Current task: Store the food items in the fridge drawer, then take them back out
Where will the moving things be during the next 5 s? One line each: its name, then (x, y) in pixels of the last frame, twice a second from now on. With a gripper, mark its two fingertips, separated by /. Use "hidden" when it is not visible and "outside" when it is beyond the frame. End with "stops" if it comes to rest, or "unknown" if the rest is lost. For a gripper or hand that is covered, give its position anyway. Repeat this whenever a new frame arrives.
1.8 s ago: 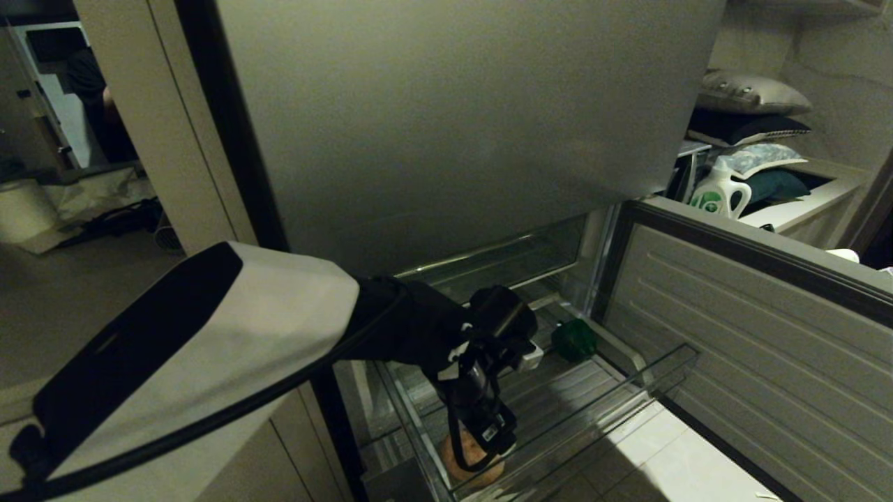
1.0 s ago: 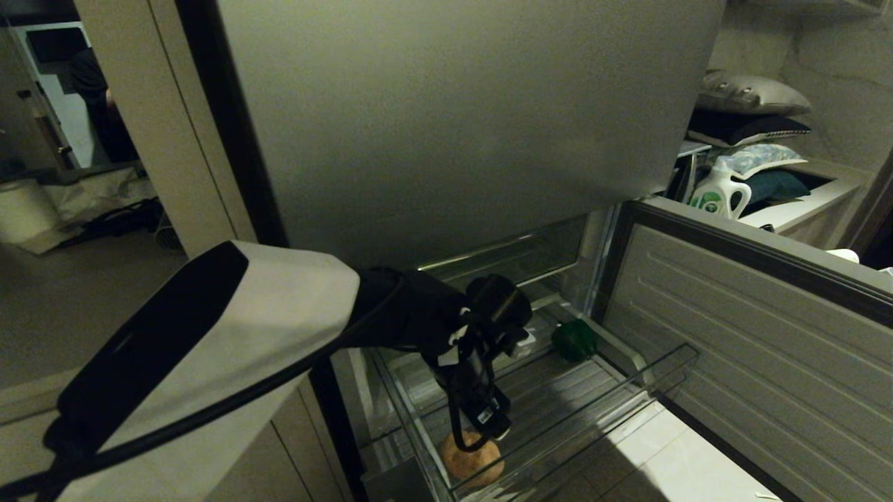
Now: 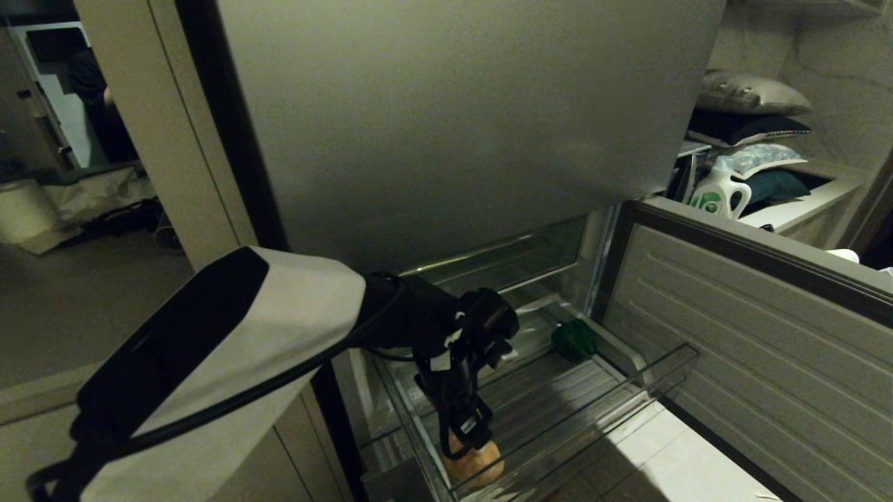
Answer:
brown potato: (473, 459) (474, 460) (466, 451) (465, 449) (465, 449) (466, 450) (473, 450) (483, 450) (493, 450) (496, 445) (500, 439)
robot's left gripper: (443, 385)/(485, 438) (446, 395)/(488, 449) (447, 399)/(489, 454) (447, 402)/(489, 457) (447, 407)/(490, 460) (452, 417)/(499, 470) (451, 420)/(498, 473) (458, 427)/(490, 464) (469, 418)/(494, 445) (485, 421)/(486, 422) (488, 414)/(489, 416)

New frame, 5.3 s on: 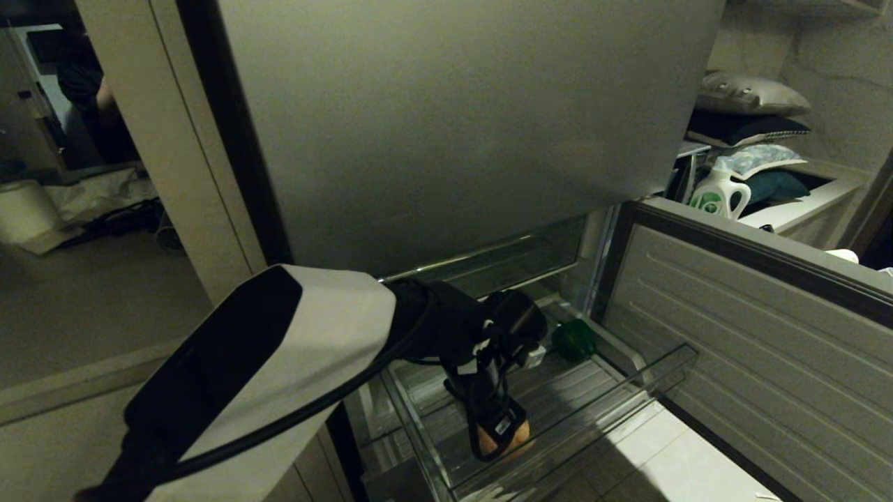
brown potato: (502, 435) (505, 432) (505, 432) (505, 432) (505, 432) (505, 432) (506, 432) (513, 422) (523, 404) (524, 390) (524, 376)
robot's left gripper: (489, 403)/(507, 421) (497, 396)/(531, 435) (499, 393)/(538, 439) (491, 401)/(531, 451) (492, 409)/(532, 460) (499, 408)/(540, 459) (500, 413)/(538, 461) (507, 421)/(532, 452) (514, 389)/(542, 416) (516, 361)/(545, 386) (510, 359)/(540, 386)

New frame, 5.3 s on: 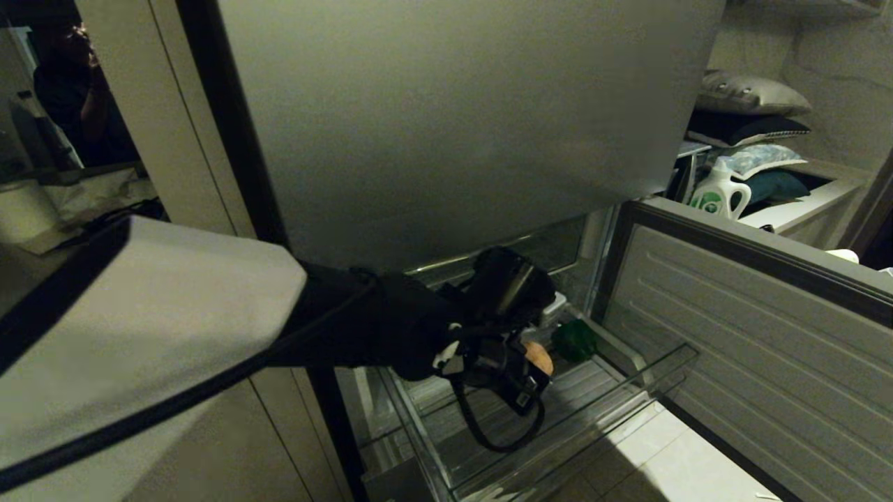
brown potato: (525, 367) (518, 356) (292, 353) (13, 377) (22, 499) hidden hidden hidden hidden hidden hidden
robot's left gripper: (508, 348)/(541, 376) (494, 331)/(535, 367) (296, 313)/(336, 366) outside/(1, 355) outside outside stops
robot's right gripper: outside outside outside outside outside outside outside (769, 331)/(771, 331) (657, 304)/(658, 304) (620, 314)/(621, 314) (604, 325)/(604, 324)

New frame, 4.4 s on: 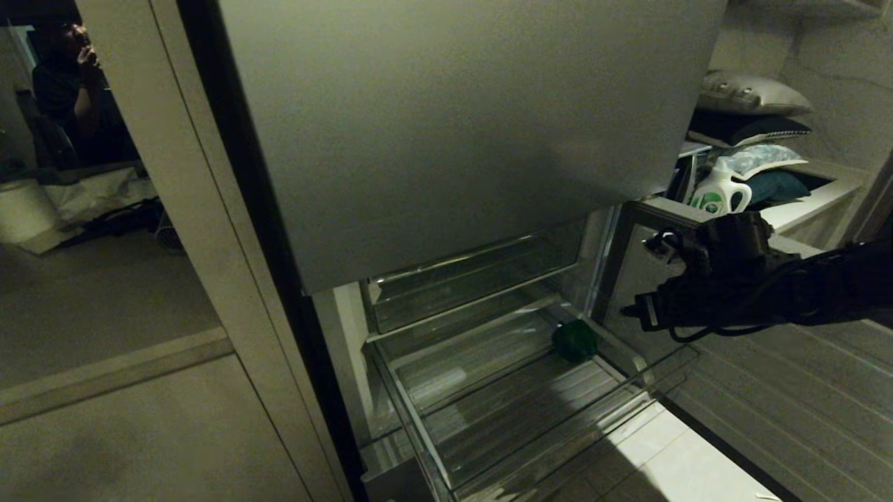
robot's right gripper: (625, 310)/(626, 310) (607, 325)/(608, 325) (587, 323)/(607, 318) (575, 321)/(609, 314) (568, 322)/(605, 314) (569, 320)/(608, 313) (595, 322)/(639, 315) (657, 351)/(692, 342) outside outside outside

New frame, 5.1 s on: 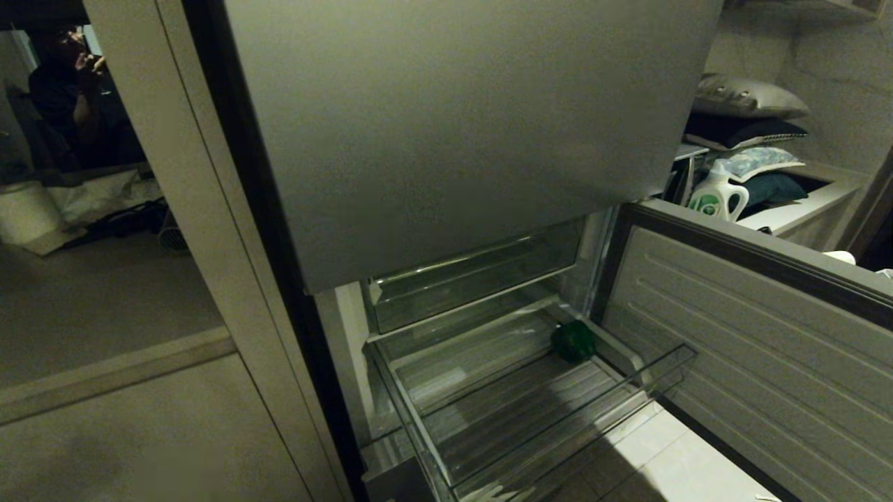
robot's right gripper: outside outside outside outside outside outside outside (776, 402)/(777, 401) (680, 389)/(682, 389) (630, 387)/(653, 380) (600, 415)/(636, 398)

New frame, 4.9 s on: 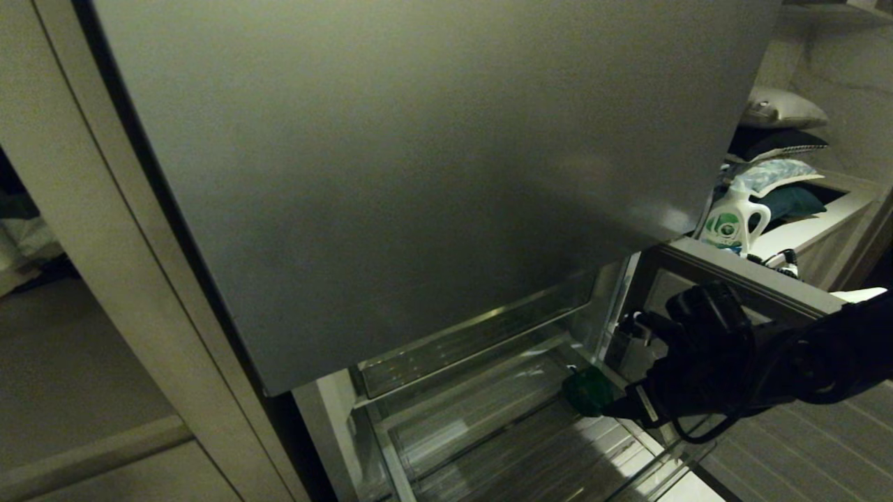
robot's right gripper: (605, 408)/(639, 393) (583, 408)/(624, 390) (579, 406)/(623, 390) (573, 390)/(618, 376) (566, 386)/(611, 374) stops

